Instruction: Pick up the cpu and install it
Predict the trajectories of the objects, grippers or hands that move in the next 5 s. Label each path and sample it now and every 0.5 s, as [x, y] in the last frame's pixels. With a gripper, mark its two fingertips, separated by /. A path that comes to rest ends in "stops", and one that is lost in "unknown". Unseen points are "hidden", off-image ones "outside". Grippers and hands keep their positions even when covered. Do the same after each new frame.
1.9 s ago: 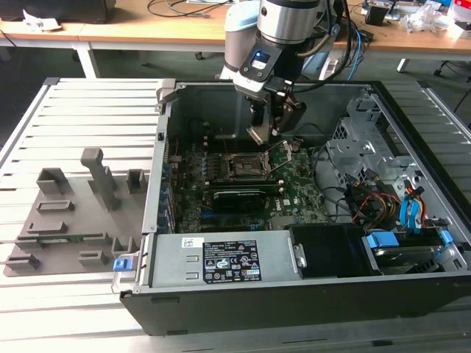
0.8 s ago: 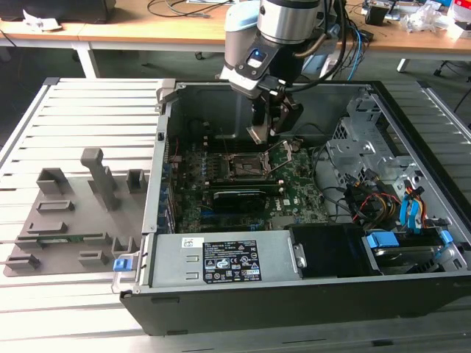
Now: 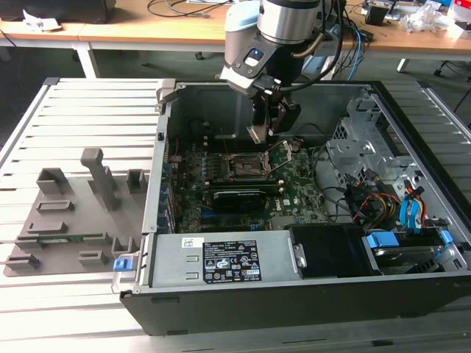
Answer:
gripper: [267, 148]/[257, 132] [267, 148]/[258, 132] [266, 148]/[258, 132] [265, 148]/[259, 132] [264, 148]/[259, 132] [264, 148]/[260, 132] [264, 149]/[259, 133] [263, 151]/[259, 134] [263, 153]/[259, 137] stops

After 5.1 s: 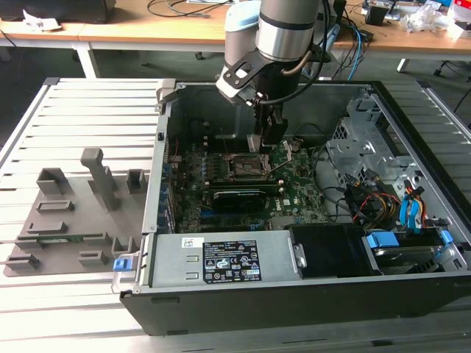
square silver CPU: [259, 143] [257, 145] [255, 147] [254, 148] [254, 149] [253, 150] [252, 152] [249, 156] [247, 159] stops
gripper: [262, 157]/[258, 141] [262, 160]/[258, 143] [258, 160]/[254, 144] [257, 156]/[253, 140] [256, 157]/[252, 142] [255, 159]/[252, 144] [254, 163]/[251, 148] [251, 164]/[247, 149] [250, 171]/[246, 156] [249, 174]/[246, 158] [249, 175]/[246, 159]

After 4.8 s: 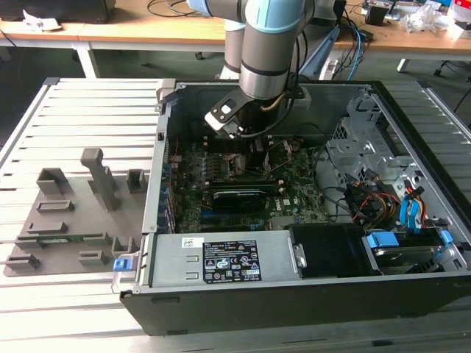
gripper: [249, 174]/[246, 159] [248, 175]/[246, 160] [248, 176]/[245, 161] [247, 176]/[245, 161] [247, 177]/[245, 162] [248, 178]/[245, 161] [248, 175]/[245, 158] [249, 165]/[246, 149] [249, 142]/[249, 142] [250, 134]/[250, 134] [250, 130]/[250, 130]

